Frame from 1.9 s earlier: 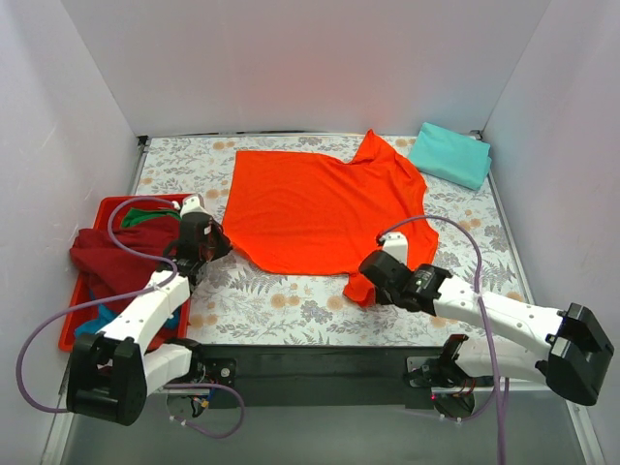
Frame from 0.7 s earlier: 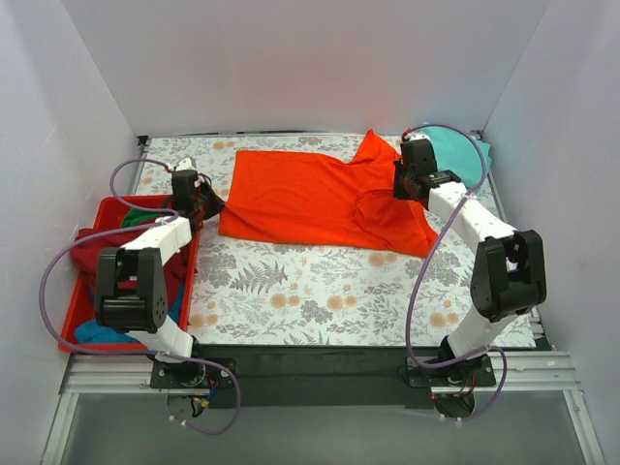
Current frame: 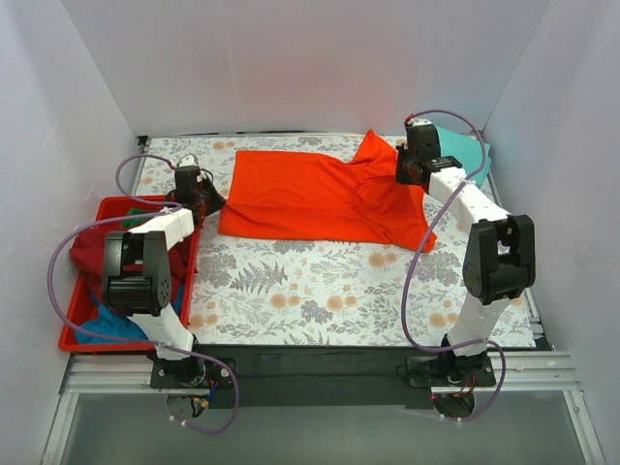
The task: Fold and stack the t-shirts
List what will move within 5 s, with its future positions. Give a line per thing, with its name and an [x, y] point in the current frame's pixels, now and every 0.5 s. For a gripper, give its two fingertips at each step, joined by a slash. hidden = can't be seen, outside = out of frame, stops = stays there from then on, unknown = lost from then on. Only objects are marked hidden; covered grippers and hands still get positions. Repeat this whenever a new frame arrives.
orange t-shirt: [331, 197] [331, 197] [331, 197] [331, 197] [331, 197] [331, 197] [331, 197] [331, 197] [331, 197] [331, 197] [331, 211]
robot's left gripper: [221, 200]/[223, 199] [222, 199]/[241, 189] [253, 217]/[273, 211] [250, 220]/[270, 212] [248, 219]/[268, 212] [240, 223]/[261, 216] [238, 223]/[260, 215] [240, 223]/[261, 216] [259, 209]/[280, 204] [270, 218]/[289, 213] [265, 239]/[284, 233]
robot's right gripper: [402, 177]/[402, 177] [384, 173]/[412, 174] [402, 230]/[427, 231] [412, 236]/[432, 240] [418, 243]/[424, 244] [428, 243]/[429, 243] [432, 231]/[434, 231] [434, 230]/[448, 233] [396, 209]/[410, 210] [382, 224]/[393, 226] [386, 243]/[399, 244]

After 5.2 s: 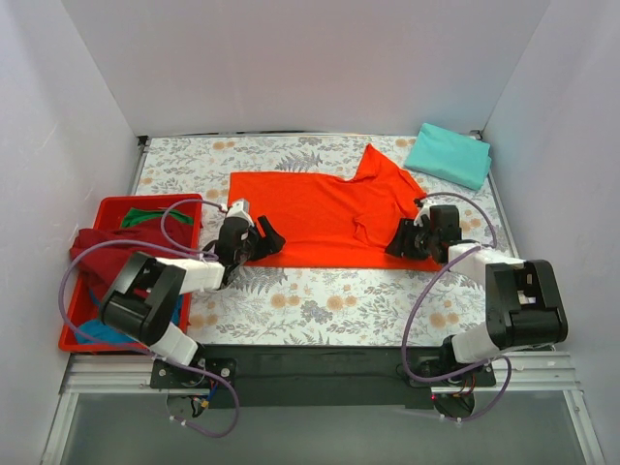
orange t-shirt: [331, 218] [331, 222] [332, 224] [335, 235] [335, 243] stops
robot's left gripper: [265, 246]/[284, 240] [267, 231]/[287, 226] [277, 240]/[297, 236] [269, 256]/[289, 252] [270, 273]/[290, 270] [270, 224]/[293, 219] [252, 217]/[273, 210] [251, 228]/[272, 221] [252, 224]/[272, 216] [249, 224]/[270, 217] [243, 226]/[264, 218]
robot's right gripper: [387, 250]/[399, 251] [390, 232]/[404, 233] [382, 239]/[395, 240] [384, 253]/[397, 254] [389, 272]/[403, 274] [390, 230]/[405, 231] [393, 229]/[405, 231] [399, 233]/[412, 235] [422, 230]/[434, 234] [426, 225]/[438, 229] [427, 216]/[439, 220]

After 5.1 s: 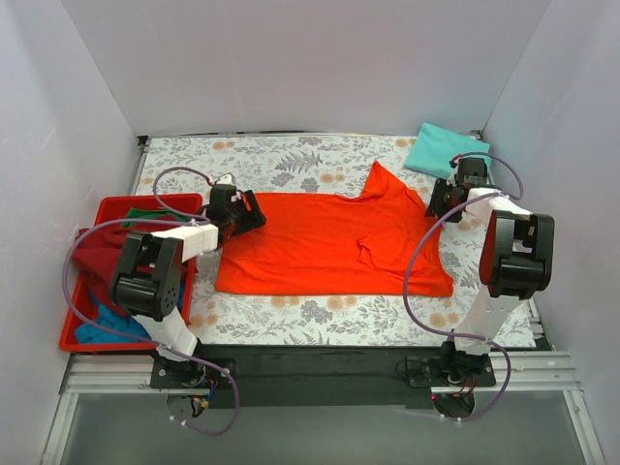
orange t-shirt: [335, 243] [335, 243] [335, 243] [335, 243] [335, 243] [335, 243] [336, 243] [336, 242] [337, 242] [338, 240] [345, 223]
robot's left gripper: [243, 226]/[264, 218] [241, 199]/[263, 191] [232, 201]/[254, 192] [229, 202]/[251, 193] [228, 201]/[249, 192] [225, 199]/[245, 190] [223, 200]/[238, 194] [225, 198]/[235, 194] [227, 197]/[231, 195] [232, 195]/[234, 195] [245, 171]/[247, 170]
robot's right gripper: [426, 214]/[438, 218] [397, 165]/[407, 166] [371, 163]/[380, 165] [369, 163]/[377, 165] [370, 167]/[372, 168] [373, 170]/[373, 170] [380, 161]/[380, 161] [383, 164]/[383, 164] [385, 165]/[385, 165] [388, 161]/[388, 161] [399, 133]/[399, 133]

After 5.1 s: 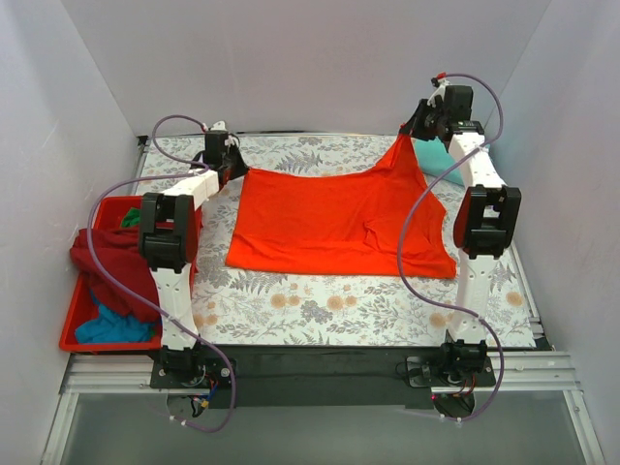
orange t-shirt: [346, 221] [342, 225] [344, 234] stops
robot's left gripper: [245, 169]/[247, 168] [240, 187]/[243, 186] [231, 194]/[233, 193] [228, 206]/[231, 205] [219, 214]/[236, 206] [237, 219]/[253, 213] [255, 208]/[271, 204] [256, 227]/[272, 223] stops
robot's right gripper: [400, 131]/[400, 131] [405, 169]/[405, 169] [412, 200]/[412, 200] [415, 220]/[415, 220] [416, 244]/[416, 244] [416, 248]/[419, 249] [408, 243]/[413, 244] [405, 242]/[410, 243] [398, 245]/[402, 245] [379, 256]/[383, 256] [386, 250]/[392, 250]

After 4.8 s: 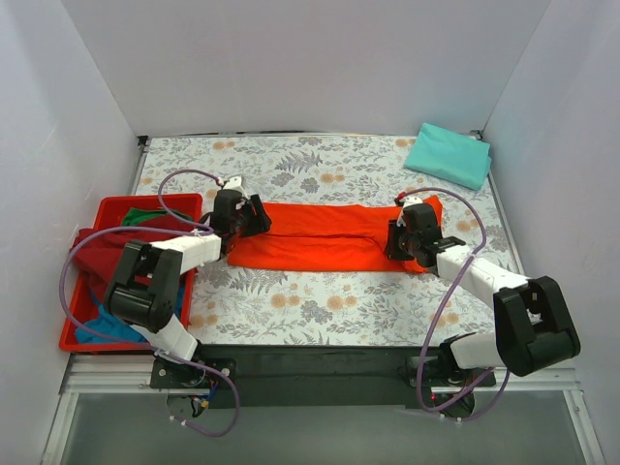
robot's left gripper: [254, 224]/[270, 220] [253, 225]/[270, 221] [252, 224]/[268, 221] [251, 226]/[268, 222] [251, 226]/[267, 222] [246, 227]/[264, 223] [253, 207]/[270, 203] [250, 212]/[266, 206] [250, 211]/[265, 206] [249, 212]/[264, 206] [243, 220]/[259, 213]
robot's right gripper: [385, 250]/[391, 250] [385, 252]/[393, 252] [389, 252]/[391, 252] [385, 248]/[385, 248] [375, 254]/[375, 254] [370, 255]/[377, 254] [404, 207]/[413, 208] [427, 209]/[435, 213] [430, 208]/[437, 211] [434, 208]/[434, 208] [436, 213]/[436, 213]

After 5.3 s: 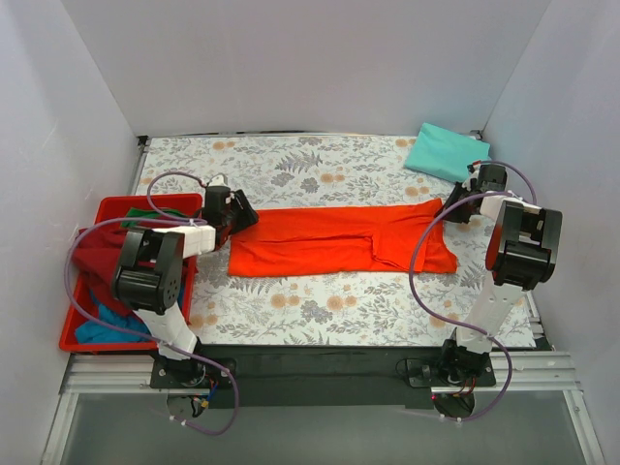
robot's left gripper: [241, 223]/[256, 215] [240, 228]/[256, 221] [242, 212]/[258, 205] [245, 218]/[261, 212] [245, 219]/[261, 213] [243, 219]/[259, 212] [240, 221]/[256, 214] [240, 221]/[256, 214] [247, 206]/[266, 200] [267, 231]/[285, 227] [265, 235]/[282, 230]
robot's right gripper: [437, 215]/[437, 215] [433, 211]/[440, 215] [435, 193]/[442, 197] [435, 198]/[441, 201] [437, 203]/[437, 203] [438, 207]/[438, 207] [443, 211]/[443, 211] [441, 208]/[445, 210] [427, 186]/[438, 189] [387, 223]/[398, 224] [380, 216]/[391, 217]

